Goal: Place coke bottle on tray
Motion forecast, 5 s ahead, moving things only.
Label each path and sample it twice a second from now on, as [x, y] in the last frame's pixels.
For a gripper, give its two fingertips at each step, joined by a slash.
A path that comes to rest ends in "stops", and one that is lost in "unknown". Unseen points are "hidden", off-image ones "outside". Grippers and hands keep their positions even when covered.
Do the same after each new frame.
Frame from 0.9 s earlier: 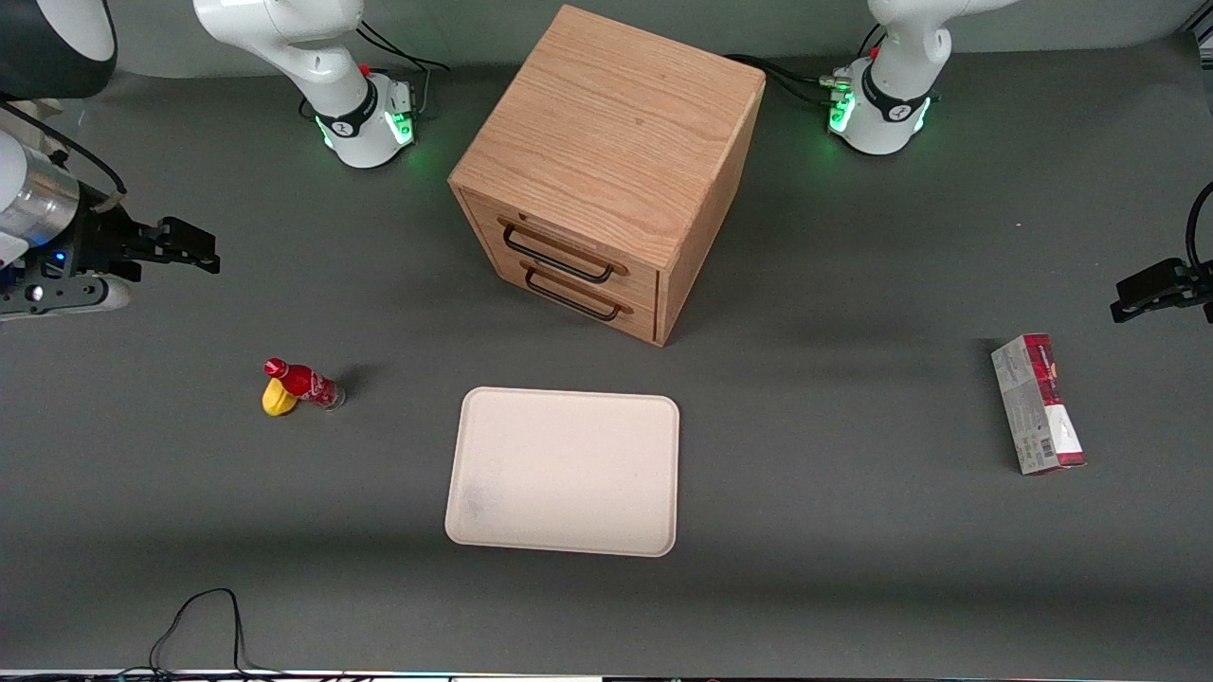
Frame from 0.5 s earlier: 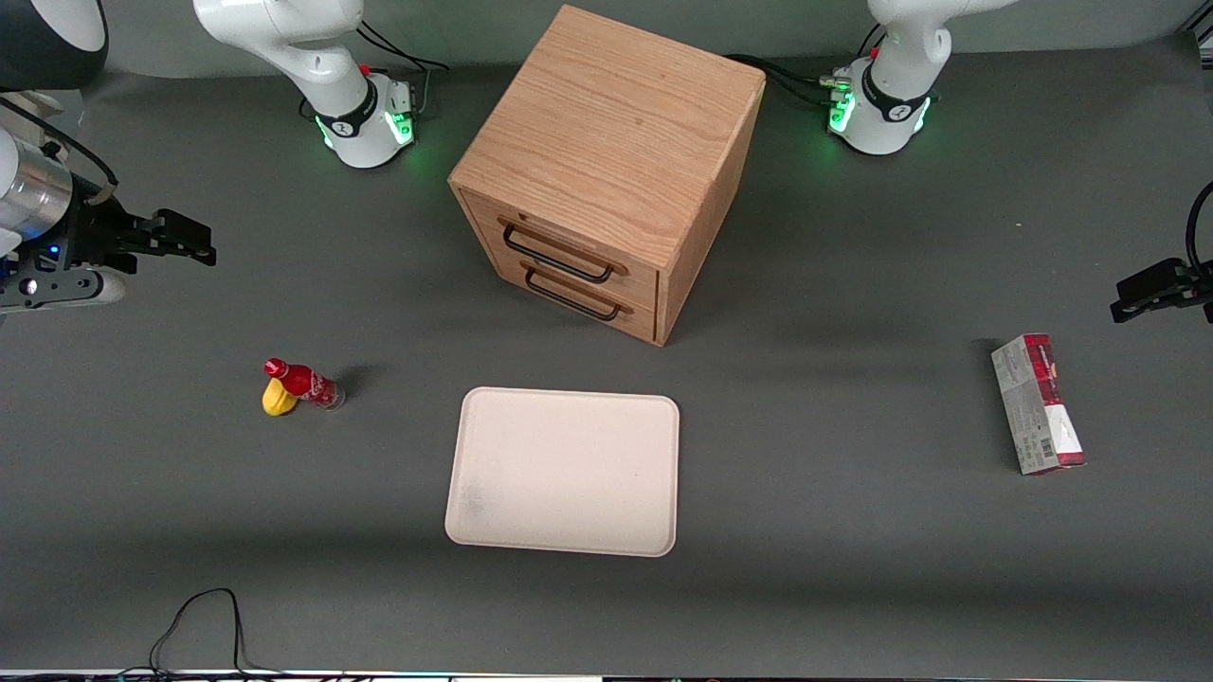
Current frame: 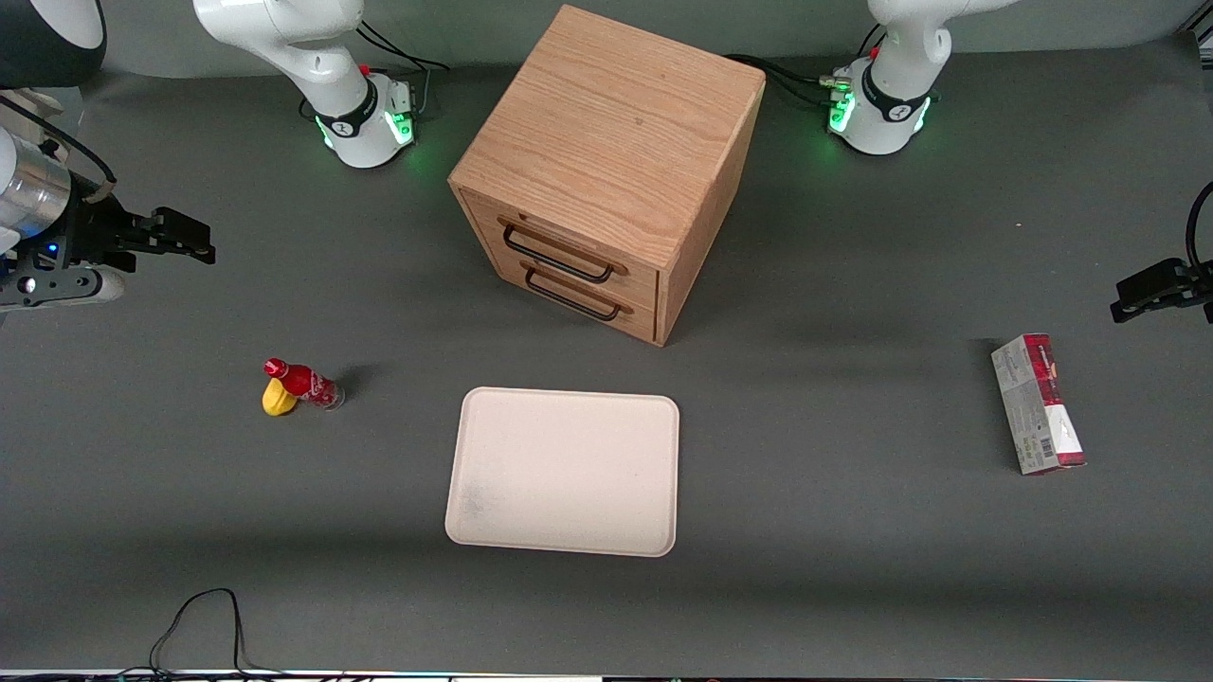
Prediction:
red coke bottle: [307, 385] [307, 385] [307, 385] [307, 385] [307, 385] [307, 385] [307, 385] [307, 385] [307, 385] [307, 385] [288, 367]
gripper: [139, 266]/[212, 258] [131, 270]/[204, 263] [124, 332]/[199, 326] [128, 334]/[201, 328] [198, 379]/[261, 373] [239, 368]/[296, 362] [255, 370]/[309, 364] [255, 369]/[309, 362] [257, 371]/[303, 364] [274, 370]/[292, 368] [264, 358]/[283, 356]

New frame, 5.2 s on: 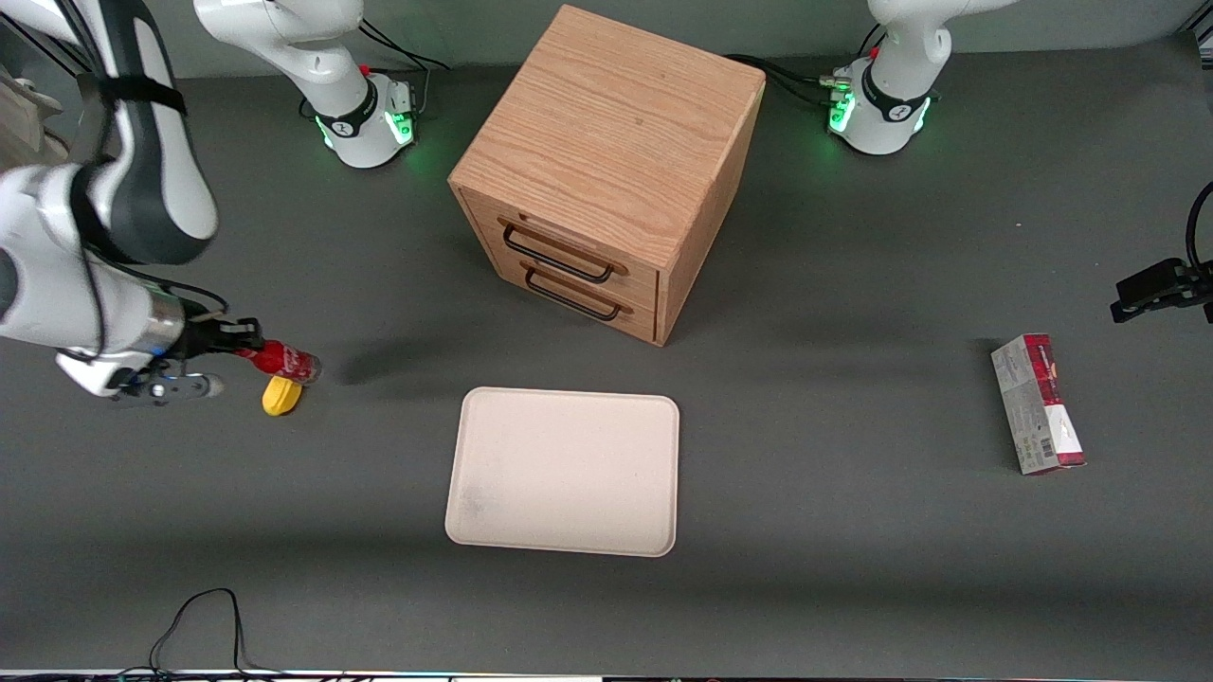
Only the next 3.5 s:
red coke bottle: [281, 360] [222, 330] [310, 388] [408, 447] [470, 489] stops
gripper: [243, 349]/[262, 346] [165, 310]/[188, 308] [256, 369]/[279, 370] [413, 446]/[432, 451] [443, 470]/[461, 476] [443, 472]/[463, 479] [419, 468]/[474, 486] [386, 444]/[446, 456]

